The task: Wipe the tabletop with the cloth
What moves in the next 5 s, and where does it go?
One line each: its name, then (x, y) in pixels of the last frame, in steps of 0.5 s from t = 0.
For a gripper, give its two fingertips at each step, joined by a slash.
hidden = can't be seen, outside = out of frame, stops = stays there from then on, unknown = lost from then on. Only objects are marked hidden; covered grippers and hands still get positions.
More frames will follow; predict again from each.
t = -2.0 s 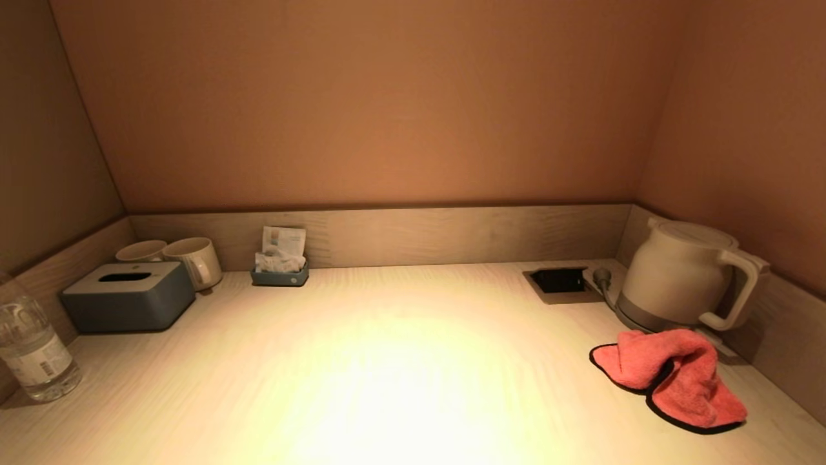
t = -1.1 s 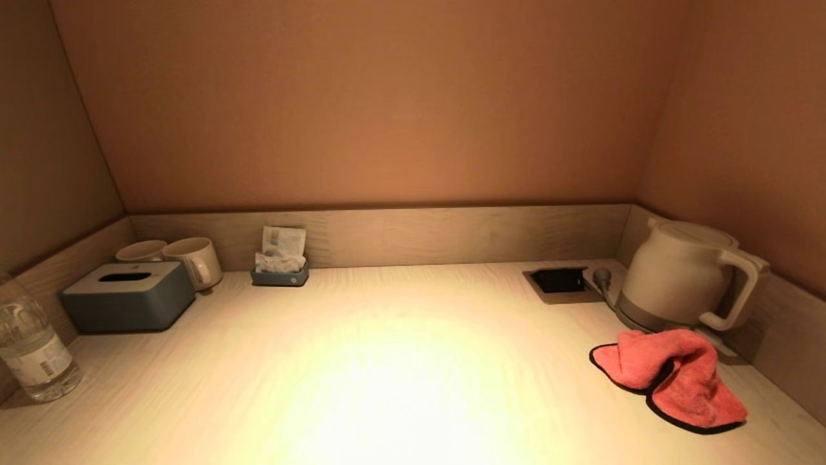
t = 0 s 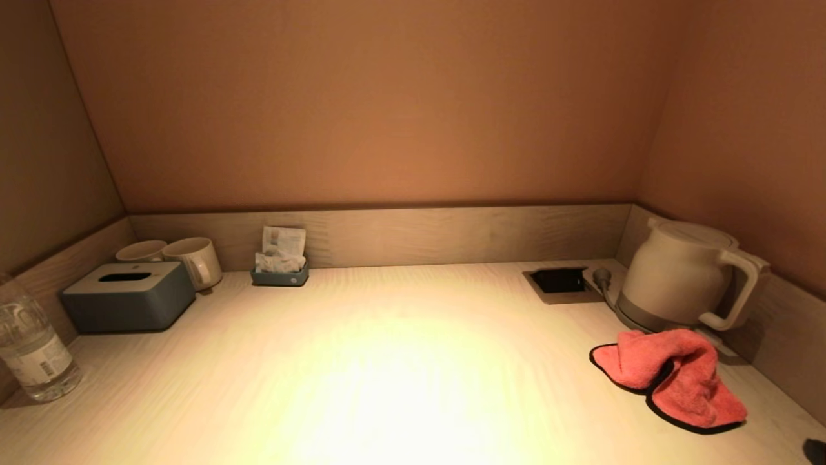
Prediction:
pink cloth with black trim: (670, 376) (670, 376) (670, 376) (670, 376) (670, 376) (670, 376) (670, 376) (671, 376) (672, 374) (670, 356) (632, 328)
robot's right gripper: (799, 435)/(800, 435) (714, 314)/(715, 314) (714, 315)/(715, 315) (698, 318)/(719, 324) (669, 318)/(723, 332) (650, 332)/(716, 349) (638, 345)/(706, 362) (649, 345)/(690, 355) (666, 354)/(669, 355) (665, 334)/(669, 335) (636, 296)/(639, 296)

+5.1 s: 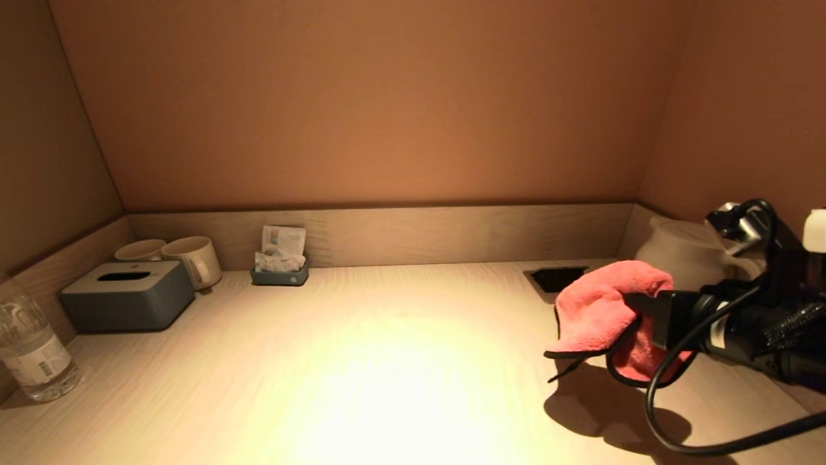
pink cloth with black trim: (619, 320) (565, 322) (509, 323) (455, 335) (443, 352) (435, 365) (401, 388) (381, 425) (356, 453) (337, 446) (391, 410)
robot's right gripper: (622, 293)/(626, 293) (567, 296)/(570, 296) (507, 297)/(510, 296) (457, 296)/(460, 295) (435, 326)/(438, 324) (425, 332)/(429, 330) (383, 353)/(387, 351) (366, 399)/(369, 396) (360, 463)/(363, 459) (329, 446)/(332, 443) (385, 392)/(388, 390)

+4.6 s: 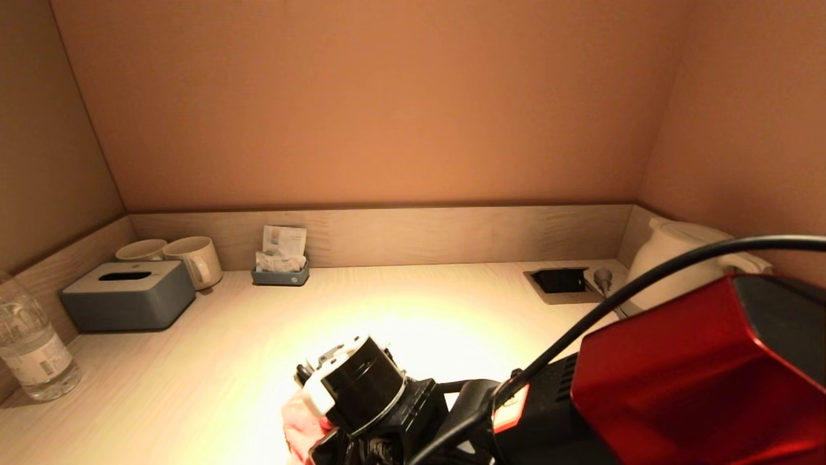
pink cloth with black trim: (339, 435) (404, 404) (395, 428) (348, 432) (364, 406) (402, 406) (347, 437) (299, 439) (313, 435) (341, 432) (369, 428)
robot's right gripper: (332, 431)/(335, 429) (398, 389)/(401, 388) (390, 431)/(393, 429) (320, 431)/(324, 428) (364, 394)/(367, 392) (422, 399)/(425, 398) (352, 445)/(355, 442) (293, 445)/(296, 442) (388, 404)/(391, 402) (447, 404)/(450, 402) (371, 418)/(374, 416)

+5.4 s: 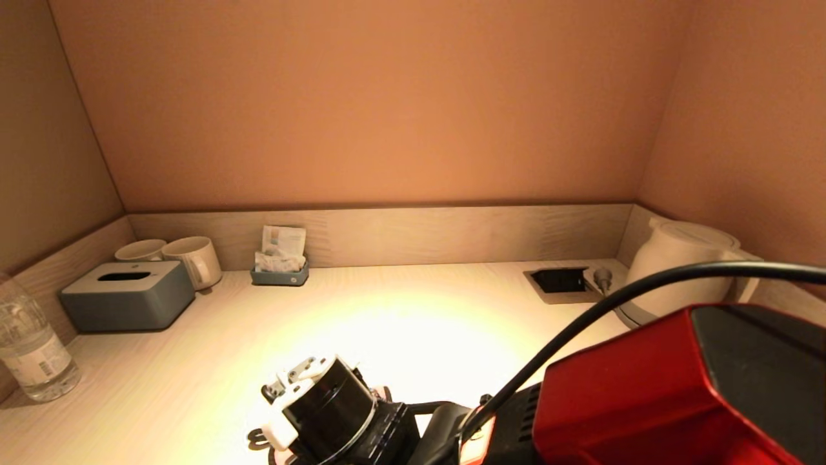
pink cloth with black trim: (328, 437) (332, 446) (388, 428) (447, 393) (518, 344) (590, 314) (658, 313) (713, 316) (717, 337) (721, 353) (722, 358)
robot's right gripper: (309, 437)/(312, 434) (333, 459)/(337, 455) (420, 426)/(423, 424) (470, 376)/(472, 374) (510, 315)/(514, 314) (587, 278)/(590, 277) (665, 280)/(669, 280) (722, 290)/(726, 291) (715, 309)/(719, 309) (721, 322)/(725, 322) (727, 329)/(731, 330)

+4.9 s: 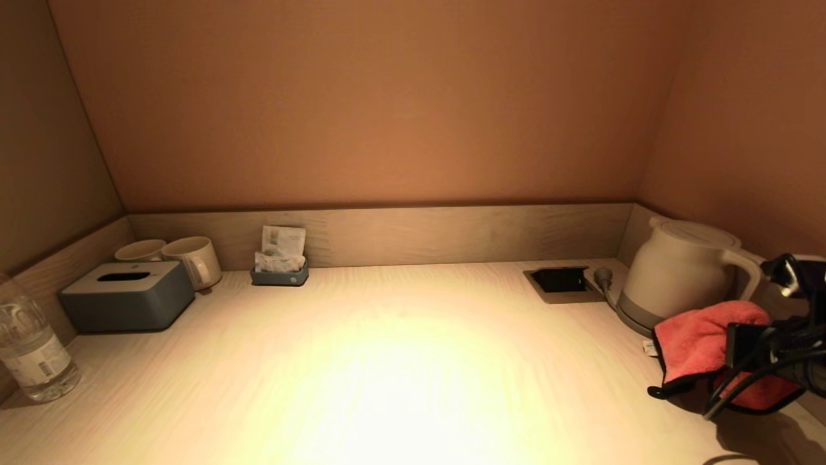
pink cloth with black trim: (723, 357) (722, 363) (725, 380) (724, 385) stops
robot's right gripper: (724, 327)/(728, 327) (717, 330)/(744, 332) (701, 333)/(764, 337) (688, 351)/(762, 349) (686, 320)/(767, 311) (774, 263)/(774, 262) outside outside stops

